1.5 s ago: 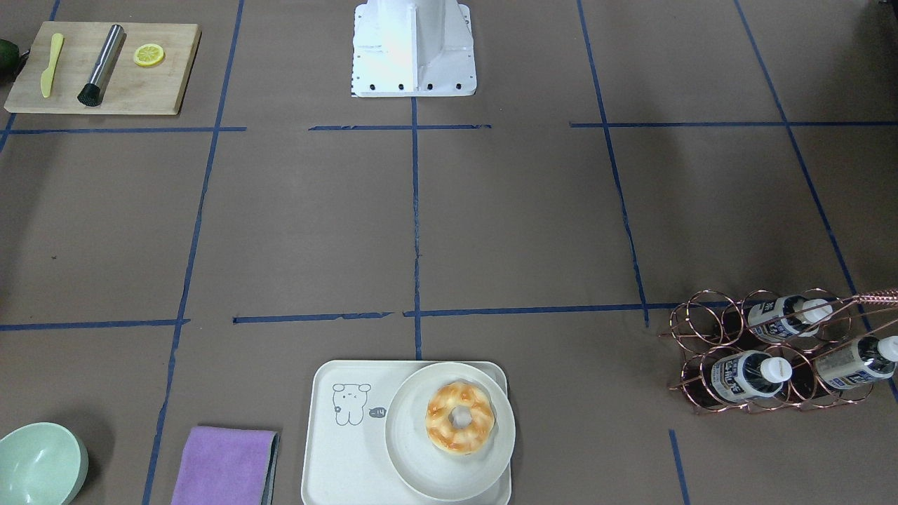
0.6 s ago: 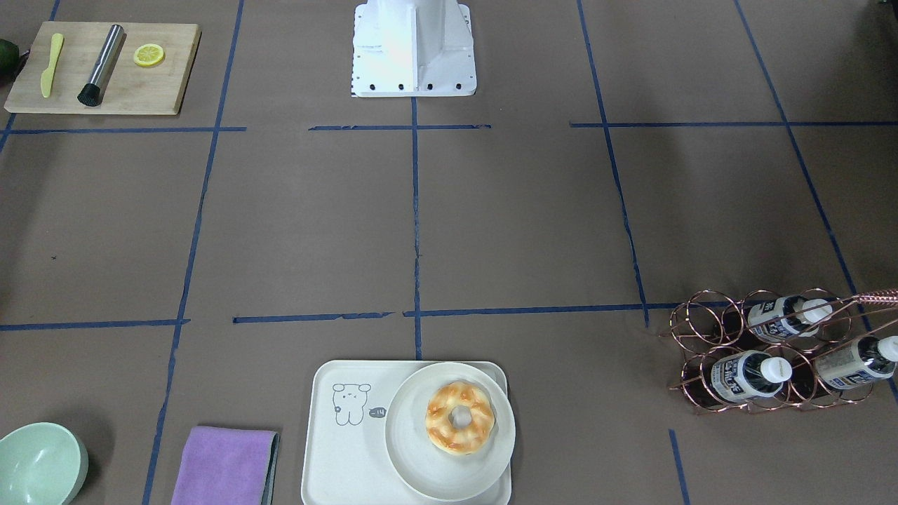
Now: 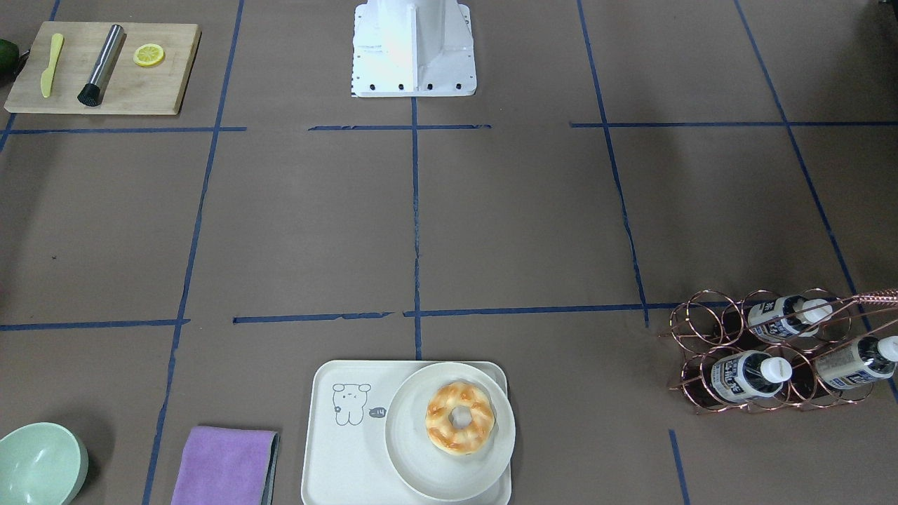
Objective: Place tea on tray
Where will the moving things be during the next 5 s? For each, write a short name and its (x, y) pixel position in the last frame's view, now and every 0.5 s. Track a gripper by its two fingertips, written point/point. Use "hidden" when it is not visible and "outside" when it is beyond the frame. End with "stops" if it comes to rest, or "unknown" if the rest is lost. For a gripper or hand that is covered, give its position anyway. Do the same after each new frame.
robot's left gripper: outside outside outside outside/(892, 136) outside/(842, 188) (854, 227)/(795, 232) (850, 276)/(791, 281) (853, 296)/(799, 302) (846, 312)/(795, 318) (843, 317)/(796, 322) (842, 318)/(797, 322)

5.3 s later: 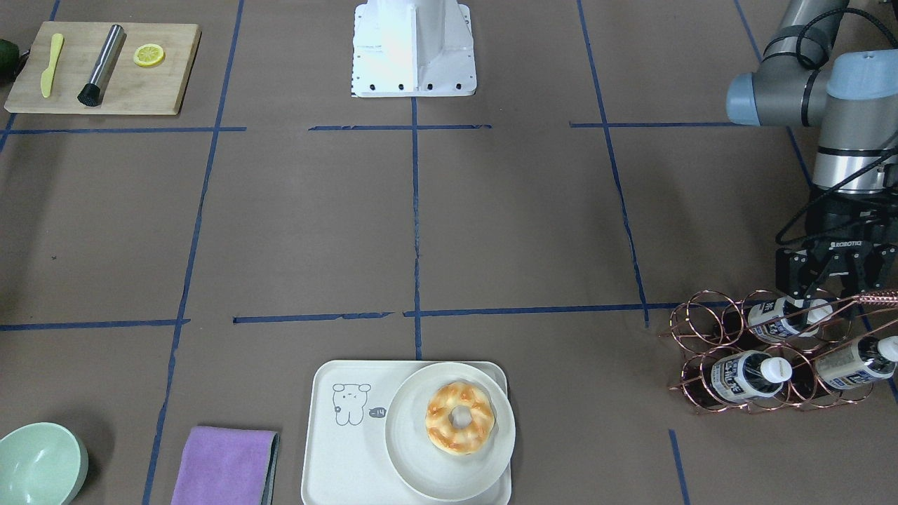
dark tea bottle with white cap: (784, 318) (787, 316) (789, 313) (796, 295) (810, 261) (823, 226) (721, 211) (560, 204) (452, 203) (422, 210) (422, 211)
robot's left gripper: (840, 319)/(798, 322) (834, 320)/(802, 323) (835, 314)/(813, 316) (874, 311)/(850, 312) outside/(894, 281) outside/(889, 190) (710, 167)/(684, 169) (547, 172)/(524, 173) (465, 195)/(443, 195) (438, 200)/(417, 201) (437, 201)/(417, 201)

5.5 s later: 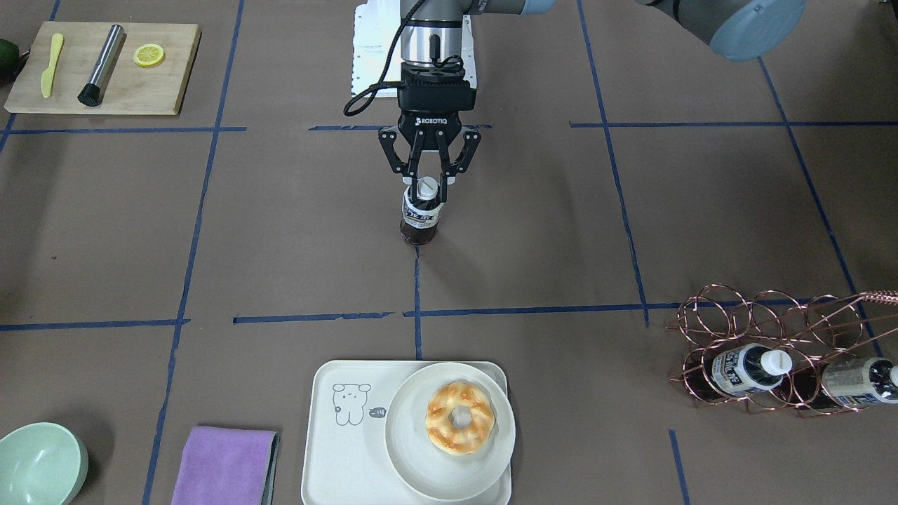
robot's left gripper: (440, 199)/(412, 199) (452, 187)/(398, 186) (484, 174)/(422, 170) (586, 163)/(523, 157) (691, 139)/(628, 138) (804, 135)/(737, 132) outside/(856, 156) outside outside stops
robot's right gripper: outside outside outside outside (93, 199)/(23, 206) (312, 179)/(250, 184) (406, 155)/(347, 162) (447, 160)/(389, 165) (451, 173)/(397, 176) (443, 175)/(392, 177) (438, 175)/(393, 177)

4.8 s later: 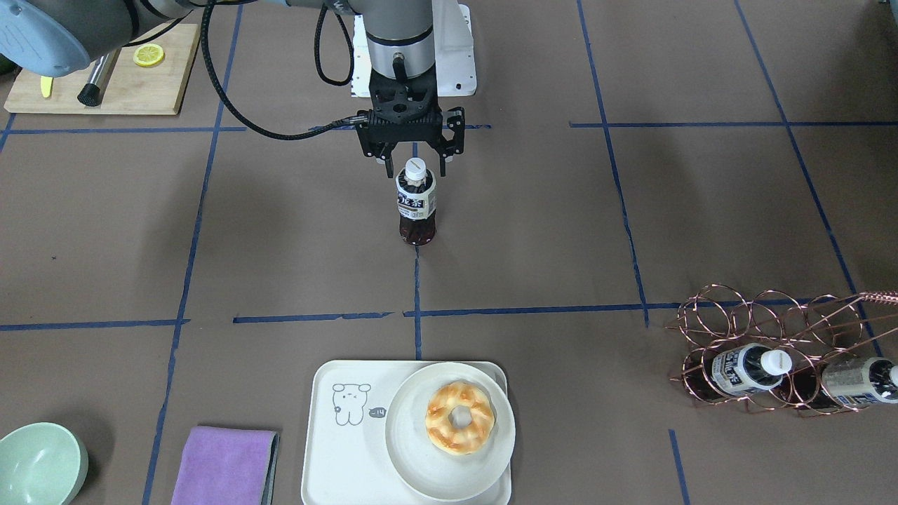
dark tea bottle with white cap: (417, 203) (412, 206) (407, 209) (402, 212) (366, 305) (328, 408) (329, 420) (334, 417) (340, 414) stops
robot's right gripper: (440, 174)/(393, 176) (436, 176)/(392, 178) (423, 176)/(399, 177) (409, 181)/(386, 182) (346, 281)/(319, 281) (327, 388)/(299, 387) (327, 407)/(300, 407) (333, 403)/(307, 403) (334, 403)/(307, 403) (341, 411)/(303, 411) (360, 407)/(287, 410)

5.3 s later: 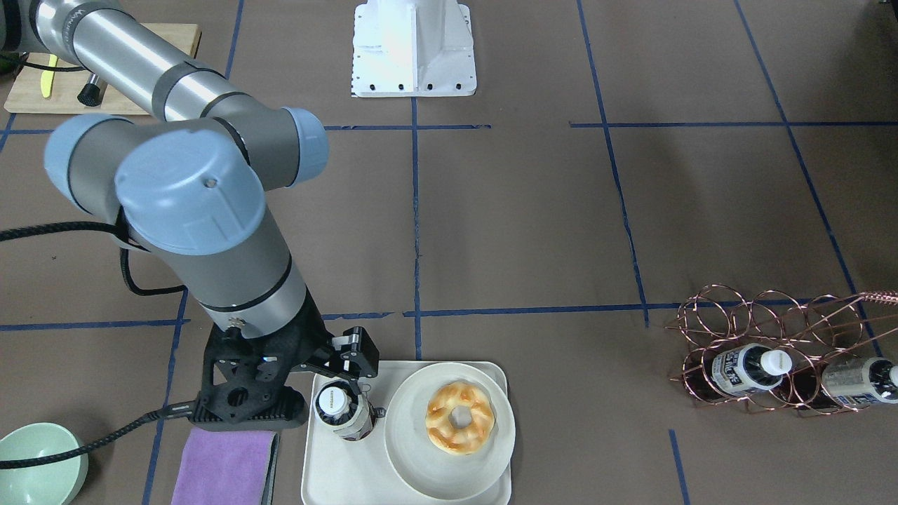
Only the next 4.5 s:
robot's right gripper: (356, 387)/(281, 392) (251, 267)/(175, 278) (77, 196)/(1, 212) outside outside outside outside stops

